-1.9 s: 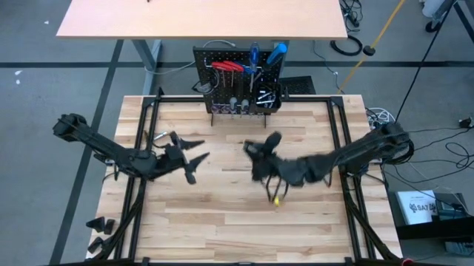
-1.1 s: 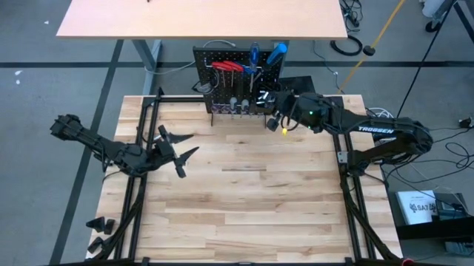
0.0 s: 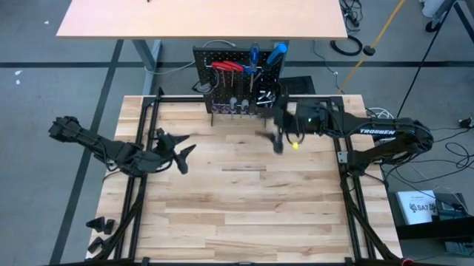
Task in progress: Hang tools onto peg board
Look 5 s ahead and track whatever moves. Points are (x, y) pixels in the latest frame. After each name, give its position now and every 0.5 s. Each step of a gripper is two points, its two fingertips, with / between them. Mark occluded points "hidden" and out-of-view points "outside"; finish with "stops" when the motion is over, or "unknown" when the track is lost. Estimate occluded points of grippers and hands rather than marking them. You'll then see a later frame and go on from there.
silver bolt: hidden hidden hidden (161, 136) (161, 136) (161, 136) hidden (194, 155) (212, 181) (224, 198) (228, 202)
robot's left gripper: (190, 135)/(196, 144) (180, 135)/(188, 141) (164, 132)/(173, 135) (159, 136)/(168, 139) (158, 134)/(167, 137) (159, 138)/(167, 140) (170, 139)/(171, 139) (196, 149)/(196, 150) (214, 179)/(213, 181) (227, 200)/(226, 202) (230, 203)/(229, 204)
robot's right gripper: (254, 128)/(256, 114) (255, 175)/(252, 162) (254, 179)/(250, 167) (255, 179)/(251, 167) (255, 179)/(251, 167) (255, 179)/(251, 167) (253, 179)/(249, 167) (247, 188)/(242, 176) (235, 200)/(228, 187) (236, 205)/(228, 192) (230, 208)/(223, 195)

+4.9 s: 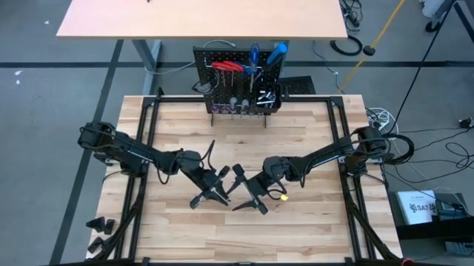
silver bolt: (227, 202) (228, 202) (228, 202) (229, 197) (238, 168) (261, 114) (270, 92) (268, 93) (265, 96) stops
robot's left gripper: (230, 203)/(228, 204) (230, 203)/(229, 205) (230, 203)/(228, 205) (233, 200)/(229, 204) (229, 193)/(225, 201) (233, 171)/(233, 180) (217, 133)/(222, 142) (210, 137)/(213, 147) stops
robot's right gripper: (232, 210)/(224, 197) (228, 206)/(222, 195) (227, 203)/(224, 199) (225, 200)/(224, 197) (233, 177)/(232, 174) (263, 106)/(265, 103) (267, 93)/(269, 91) (268, 88)/(271, 85) (267, 89)/(270, 86) (264, 92)/(272, 83) (262, 102)/(268, 92)

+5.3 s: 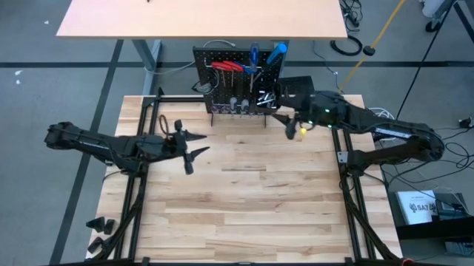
robot's left gripper: (208, 137)/(211, 147) (197, 134)/(200, 144) (192, 134)/(195, 144) (178, 133)/(181, 142) (180, 136)/(183, 145) (184, 141)/(186, 150) (191, 156)/(190, 164) (189, 150)/(191, 159) stops
robot's right gripper: (269, 113)/(274, 103) (292, 132)/(295, 122) (296, 142)/(298, 131) (302, 144)/(304, 133) (304, 155)/(303, 144) (300, 157)/(300, 146) (298, 159)/(297, 148) stops

